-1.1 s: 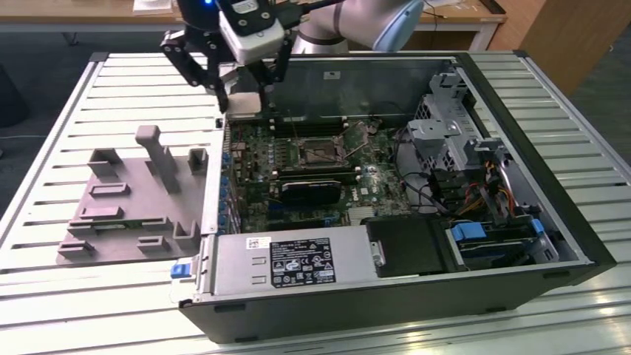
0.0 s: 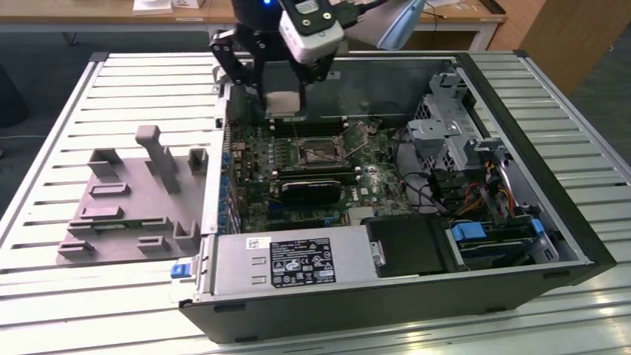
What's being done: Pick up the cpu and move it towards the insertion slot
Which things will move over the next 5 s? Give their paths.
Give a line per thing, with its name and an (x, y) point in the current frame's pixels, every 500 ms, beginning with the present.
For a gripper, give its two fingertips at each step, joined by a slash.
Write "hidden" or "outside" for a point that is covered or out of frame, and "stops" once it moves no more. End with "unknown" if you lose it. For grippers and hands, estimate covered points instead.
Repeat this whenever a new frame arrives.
square silver CPU: (283, 103) (300, 102) (316, 101) (326, 101) (330, 99) (330, 97) (330, 96) stops
gripper: (312, 111)/(278, 112) (329, 110)/(295, 112) (346, 110)/(312, 112) (356, 110)/(323, 111) (358, 107)/(325, 108) (357, 103)/(325, 104) (355, 102)/(324, 103) (353, 102)/(323, 102) stops

